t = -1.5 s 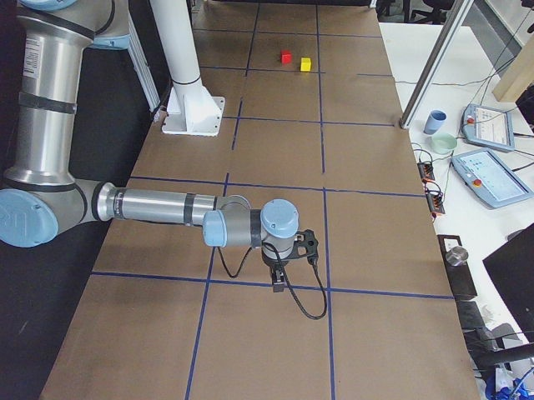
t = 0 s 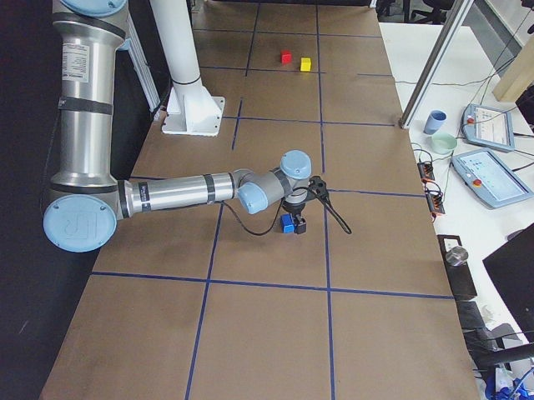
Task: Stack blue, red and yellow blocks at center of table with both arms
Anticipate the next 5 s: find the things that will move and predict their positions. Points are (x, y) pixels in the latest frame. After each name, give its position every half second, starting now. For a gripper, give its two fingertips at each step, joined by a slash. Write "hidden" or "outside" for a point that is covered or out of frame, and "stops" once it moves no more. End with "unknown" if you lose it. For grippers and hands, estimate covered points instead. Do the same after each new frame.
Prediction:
blue block: (287, 223) (287, 223) (287, 223) (290, 216) (293, 199) (293, 164) (294, 130) (292, 113) stops
robot's right gripper: (287, 210)/(297, 231) (289, 206)/(296, 227) (287, 211)/(294, 231) (287, 217)/(291, 228) (295, 191)/(299, 203) (299, 143)/(300, 152) (296, 114)/(295, 122) (292, 109)/(292, 116) (291, 111)/(291, 118) (292, 107)/(291, 119) (304, 101)/(304, 115)

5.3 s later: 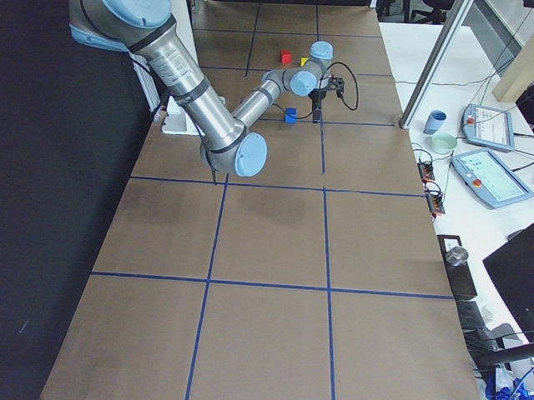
robot's left gripper: outside/(293, 3) outside/(304, 1) (310, 13)/(305, 19) (300, 32)/(299, 39) (286, 46)/(290, 55) (282, 48)/(285, 57) (282, 50)/(284, 60) (282, 51)/(284, 61) (283, 53)/(285, 61) stops
robot's right gripper: (314, 109)/(315, 124) (327, 143)/(333, 161) (311, 197)/(325, 218) (285, 239)/(302, 263) (280, 245)/(296, 269) (278, 247)/(292, 272) stops

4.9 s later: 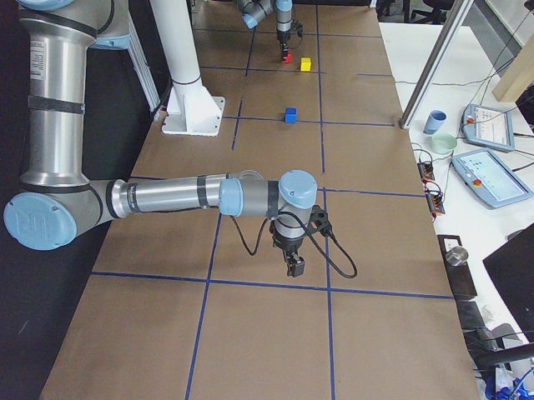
red block: (286, 57) (292, 61) (295, 68) (292, 84) (290, 98) (290, 101) (290, 105) stops
robot's left gripper: (284, 56)/(286, 62) (289, 57)/(290, 63) (292, 68)/(293, 74) (294, 85)/(294, 91) (289, 99)/(288, 106) (289, 103)/(288, 110) (289, 106)/(288, 113) (289, 106)/(288, 113) (290, 104)/(289, 113) (299, 89)/(299, 99) (306, 64)/(305, 73)
robot's right gripper: (277, 247)/(290, 273) (276, 249)/(289, 275) (275, 252)/(282, 280) (274, 254)/(278, 283) stops

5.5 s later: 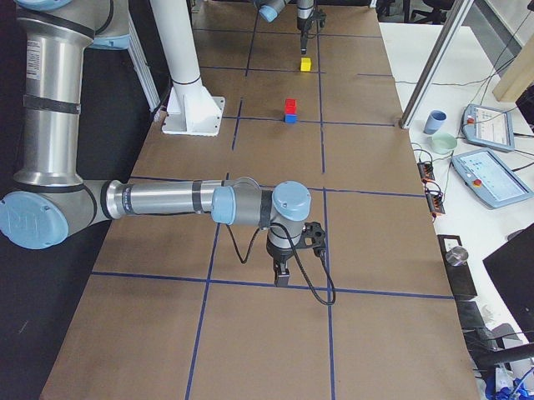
yellow block: (305, 64) (305, 64) (305, 64) (305, 64) (306, 64) (306, 63) (307, 63) (306, 70) (301, 81) (296, 88) (291, 95)
robot's left gripper: (306, 46)/(305, 56) (307, 47)/(306, 57) (309, 51)/(309, 60) (310, 54)/(310, 63) (309, 59)/(309, 68) (307, 64)/(307, 71) (307, 63)/(307, 69) (309, 69)/(310, 75) (299, 85)/(299, 91) (293, 96)/(293, 103) (291, 95)/(292, 102)

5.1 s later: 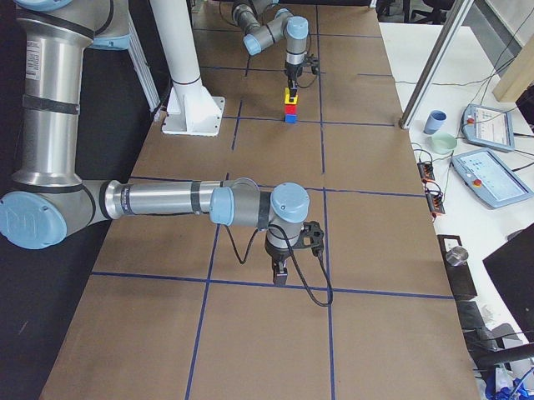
robot's left gripper: (292, 95)/(292, 102) (292, 95)/(293, 102) (293, 95)/(293, 102) (293, 95)/(293, 102) (293, 93)/(294, 103) (296, 86)/(298, 97) (303, 64)/(302, 74) (314, 31)/(310, 40) (313, 4)/(309, 11) outside/(304, 3) outside

